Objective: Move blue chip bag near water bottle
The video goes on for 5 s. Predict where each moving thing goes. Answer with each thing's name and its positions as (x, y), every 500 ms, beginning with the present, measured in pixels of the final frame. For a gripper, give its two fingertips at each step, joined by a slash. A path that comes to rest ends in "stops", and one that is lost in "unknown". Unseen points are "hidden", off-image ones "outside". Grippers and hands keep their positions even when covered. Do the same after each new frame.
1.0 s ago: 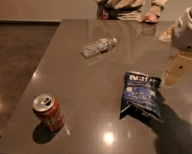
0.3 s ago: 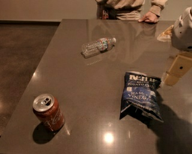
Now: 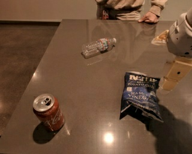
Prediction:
blue chip bag: (142, 95) (142, 95) (142, 95) (142, 95) (142, 94) (139, 89) (135, 83) (127, 73) (119, 63) (114, 58) (112, 56)
robot gripper: (152, 43)/(161, 91) (141, 54)/(160, 102) (128, 67)/(157, 114) (123, 74)/(158, 116) (117, 79)/(158, 117) (119, 83)/(151, 111) (124, 86)/(140, 101) (119, 74)/(131, 87) (114, 62)/(121, 72) (109, 57)/(115, 67) (108, 55)/(112, 64)

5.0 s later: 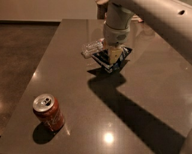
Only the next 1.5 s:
blue chip bag: (112, 56) (112, 55) (112, 59) (113, 62)
robot gripper: (108, 55)/(112, 64) (108, 55)/(110, 64) (106, 51)/(113, 69) (105, 48)/(116, 74)

